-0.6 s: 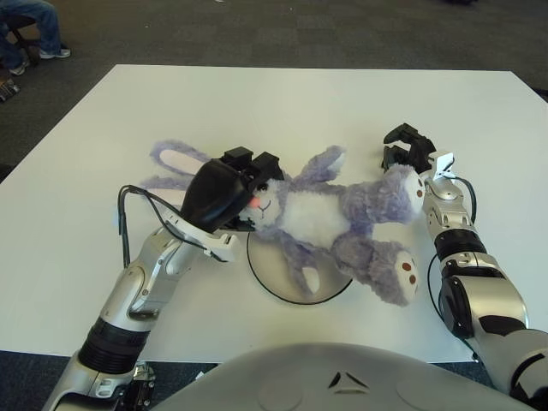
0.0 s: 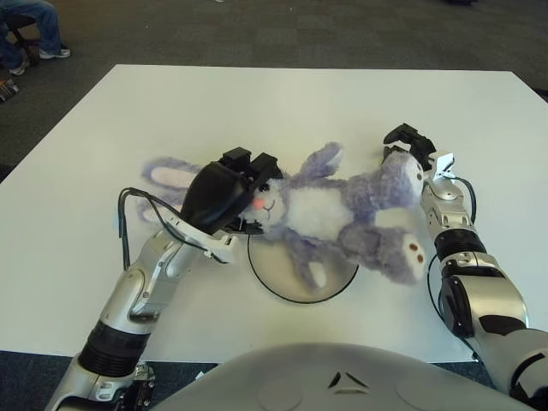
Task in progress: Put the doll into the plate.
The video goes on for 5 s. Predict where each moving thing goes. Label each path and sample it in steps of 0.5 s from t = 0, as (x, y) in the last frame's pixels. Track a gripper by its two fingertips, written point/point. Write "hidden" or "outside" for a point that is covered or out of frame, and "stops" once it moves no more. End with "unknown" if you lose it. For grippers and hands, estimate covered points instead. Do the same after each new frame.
purple plush bunny doll: (308, 210) (310, 200) (313, 208) (315, 228) stops
beige black-rimmed plate: (303, 253) (308, 246) (311, 241) stops
left gripper: (263, 229)/(282, 176) (271, 227)/(287, 160) (275, 224)/(289, 146) (272, 221)/(287, 139) (260, 207)/(272, 128) (232, 174)/(236, 98) (191, 151)/(189, 83) (155, 130)/(148, 72) (135, 118)/(129, 76) (116, 105)/(110, 80) (130, 116)/(131, 101)

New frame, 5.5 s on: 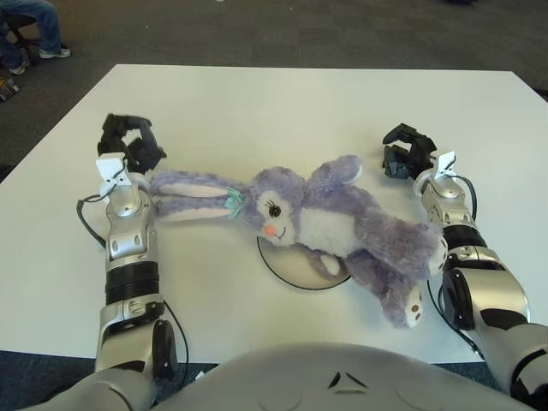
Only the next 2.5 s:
purple plush bunny doll: (315, 227) (317, 227) (319, 229) (326, 233) (348, 238) (348, 238)
beige black-rimmed plate: (311, 241) (311, 241) (311, 241) (313, 242) (332, 247) (333, 247)
left gripper: (144, 126)/(152, 122) (163, 140)/(169, 135) (182, 143)/(189, 139) (204, 149)/(212, 144) (220, 152)/(229, 146) (222, 152)/(230, 145)

